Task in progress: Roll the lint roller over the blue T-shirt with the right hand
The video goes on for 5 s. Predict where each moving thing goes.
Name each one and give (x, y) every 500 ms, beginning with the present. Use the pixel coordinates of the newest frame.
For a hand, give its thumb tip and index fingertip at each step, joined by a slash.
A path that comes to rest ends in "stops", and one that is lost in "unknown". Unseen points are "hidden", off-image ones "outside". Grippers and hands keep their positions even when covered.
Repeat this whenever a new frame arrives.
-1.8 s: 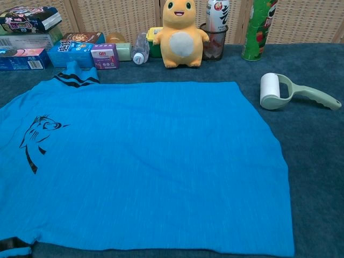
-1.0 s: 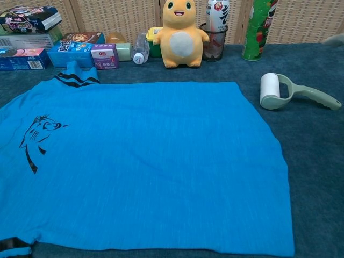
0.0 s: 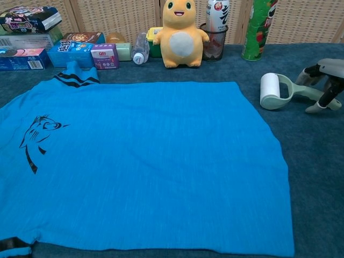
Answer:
pale green lint roller: (291, 93) (294, 91) (296, 84) (289, 73) (267, 75) (243, 86) (231, 100) (232, 114) (243, 115) (236, 117) (215, 125)
right robot hand: (306, 111)/(296, 84) (301, 101)/(298, 86) (309, 99)/(299, 86) (303, 88)/(291, 76) (283, 84)/(270, 75) (260, 87)/(244, 81) (244, 97)/(229, 92) (245, 110)/(229, 102) (256, 111)/(240, 103) (247, 114)/(232, 105) (227, 121)/(213, 113)

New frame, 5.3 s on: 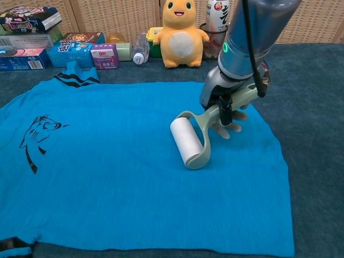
pale green lint roller: (209, 127) (258, 106) (261, 95) (230, 102) (189, 112) (185, 121) (214, 113) (260, 94) (259, 80) (265, 97) (265, 104)
right robot hand: (221, 123)/(207, 114) (268, 102)/(254, 94) (270, 91)/(257, 84) (239, 96)/(227, 89) (198, 107)/(187, 99) (195, 113)/(184, 105) (228, 109)/(216, 101) (270, 89)/(257, 81) (265, 79)/(257, 68) (273, 104)/(258, 82) (293, 96)/(264, 59)

